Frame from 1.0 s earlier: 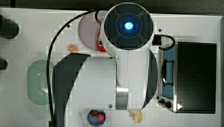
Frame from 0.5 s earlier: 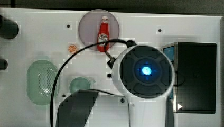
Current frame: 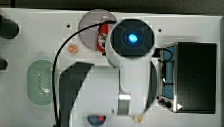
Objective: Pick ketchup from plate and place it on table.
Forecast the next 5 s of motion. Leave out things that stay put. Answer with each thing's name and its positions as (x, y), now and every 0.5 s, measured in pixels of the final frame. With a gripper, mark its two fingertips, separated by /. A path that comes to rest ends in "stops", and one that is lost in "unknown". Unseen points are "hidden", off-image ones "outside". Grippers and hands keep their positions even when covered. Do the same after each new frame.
red ketchup bottle: (104, 35) hidden hidden hidden hidden hidden hidden hidden hidden (118, 31) (123, 49)
gripper: (128, 68)/(111, 52) (115, 62)/(100, 52) (115, 53)/(99, 48) (119, 32)/(103, 30) (112, 36)/(98, 35) (110, 37)/(96, 37) (108, 34)/(99, 33) (109, 33)/(99, 32) (109, 29)/(98, 27) (123, 24)/(108, 20) (130, 61)/(117, 58)

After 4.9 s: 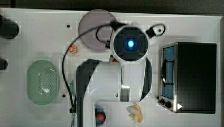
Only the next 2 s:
red ketchup bottle: (123, 49) hidden hidden (121, 69) (121, 69)
gripper: (131, 52)/(117, 49) (128, 74)/(117, 71) (126, 77)/(115, 74) (127, 78)/(113, 73) (132, 67)/(115, 59)

